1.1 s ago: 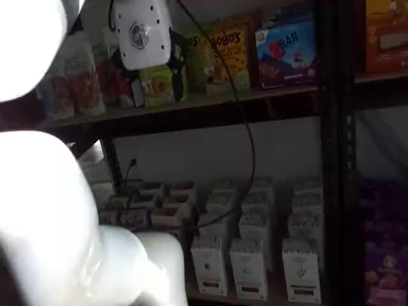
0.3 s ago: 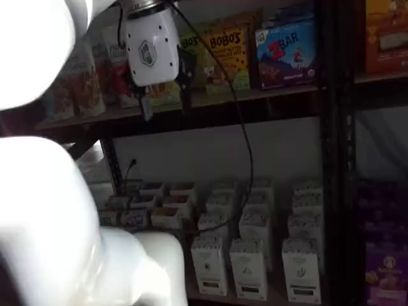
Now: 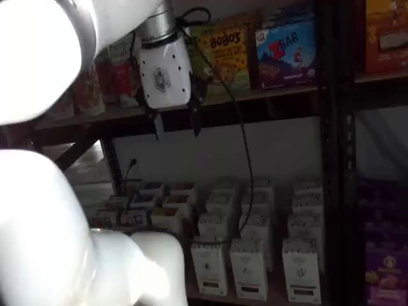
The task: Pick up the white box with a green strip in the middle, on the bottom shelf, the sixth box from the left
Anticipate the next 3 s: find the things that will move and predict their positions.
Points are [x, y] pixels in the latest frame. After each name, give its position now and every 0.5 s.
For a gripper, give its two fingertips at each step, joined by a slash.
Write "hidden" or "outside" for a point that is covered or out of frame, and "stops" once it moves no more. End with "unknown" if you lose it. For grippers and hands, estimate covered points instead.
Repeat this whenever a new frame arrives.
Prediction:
gripper: [162, 130]/[197, 127] [180, 171]/[212, 169] [196, 208]/[227, 205] [207, 227]/[236, 226] [214, 245]/[242, 245] [225, 255]/[253, 254] [235, 258]/[262, 257]

